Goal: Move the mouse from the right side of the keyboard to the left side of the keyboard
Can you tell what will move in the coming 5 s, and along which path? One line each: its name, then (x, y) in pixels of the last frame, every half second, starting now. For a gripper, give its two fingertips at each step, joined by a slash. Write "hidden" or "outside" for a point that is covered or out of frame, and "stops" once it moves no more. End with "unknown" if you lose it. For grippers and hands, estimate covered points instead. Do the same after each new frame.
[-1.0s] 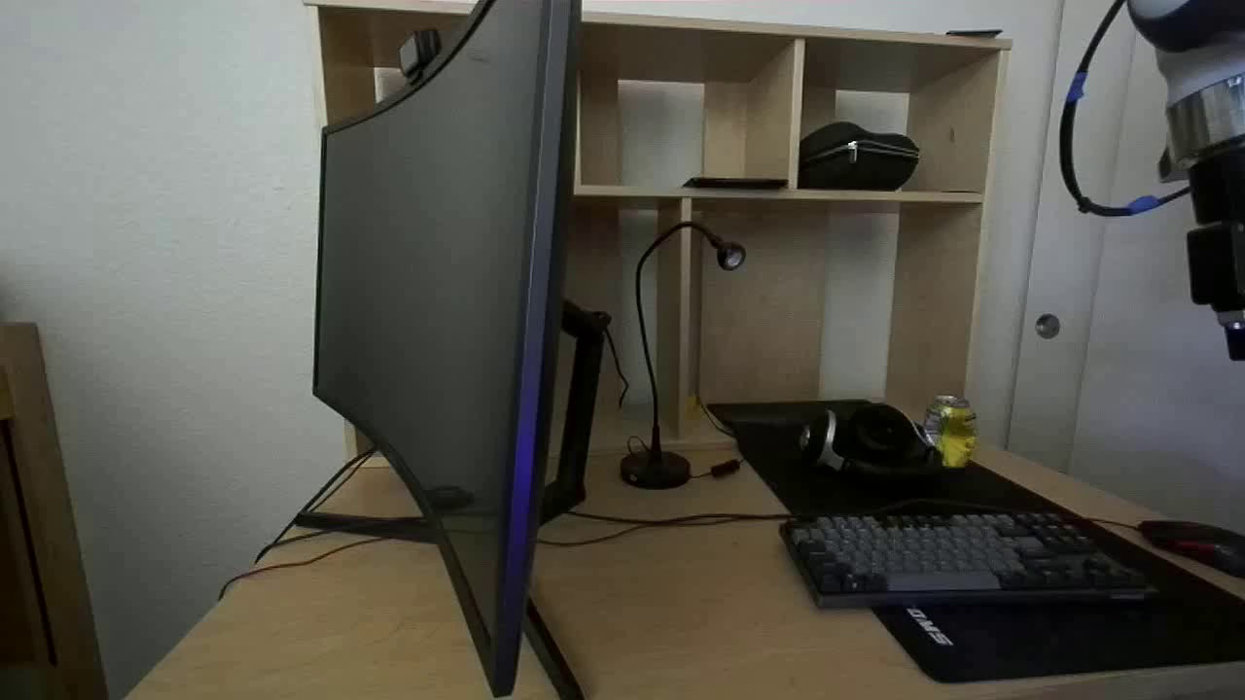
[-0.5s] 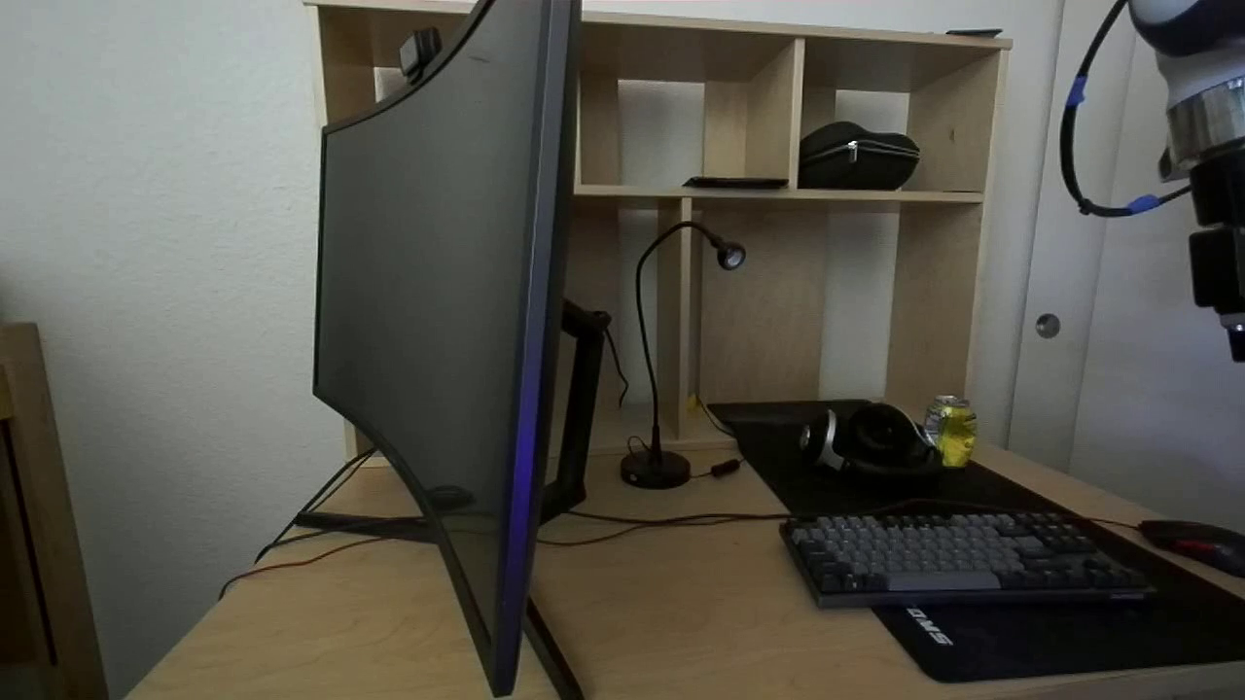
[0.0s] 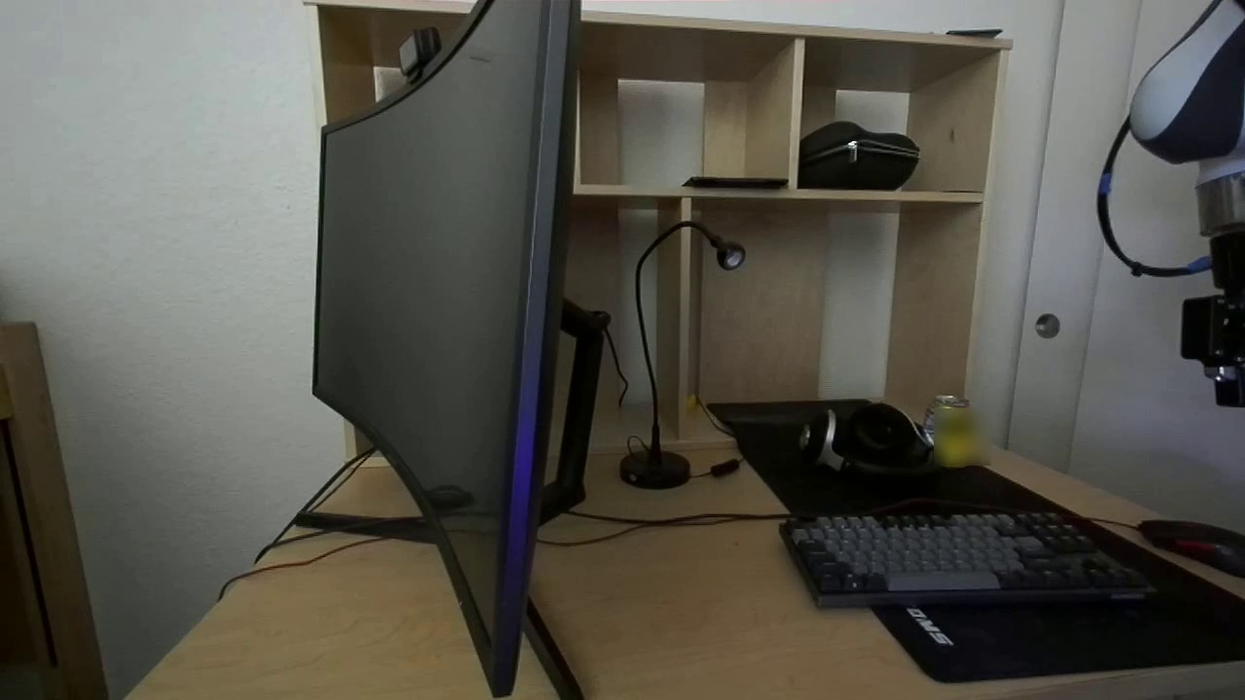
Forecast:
black and red mouse: (1206, 548) (1206, 548) (1206, 548) (1206, 548) (1206, 548) (1206, 549) (1206, 550) (1206, 550) (1177, 507) (1147, 431) (1126, 349)
gripper: outside/(1238, 405) outside/(1207, 433) outside/(1178, 456) (1236, 490)/(1175, 498) (1220, 490)/(1183, 510) (1209, 516)/(1189, 538) (1207, 522)/(1189, 545) (1208, 539)/(1184, 558) (1198, 539)/(1179, 554) (1121, 430)/(1101, 432) (1140, 342)/(1119, 334)

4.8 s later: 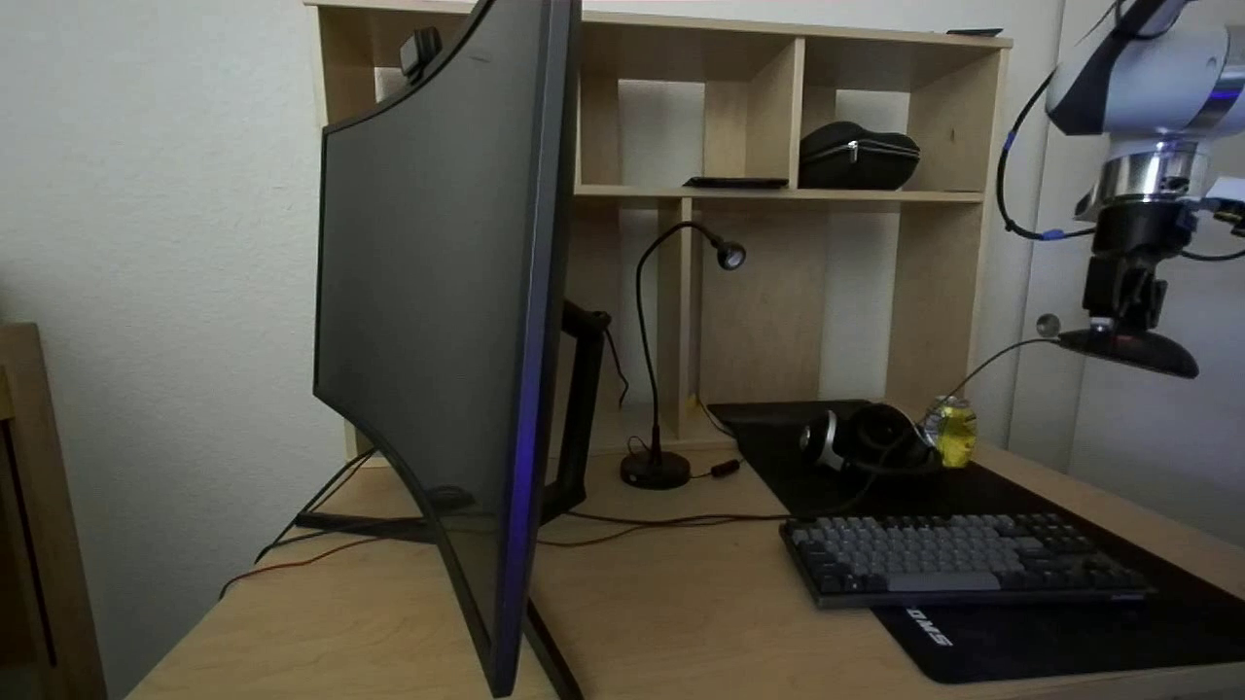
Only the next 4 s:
black and red mouse: (1132, 350) (1116, 348) (973, 375) (924, 411) (888, 460) (814, 522) (788, 567) (778, 600) (774, 617)
gripper: (1121, 363)/(1102, 357) (1108, 359)/(1092, 348) (959, 391)/(954, 370) (926, 414)/(927, 390) (853, 479)/(861, 450) (806, 529)/(787, 516) (786, 570)/(758, 564) (782, 605)/(743, 605) (784, 602)/(734, 606)

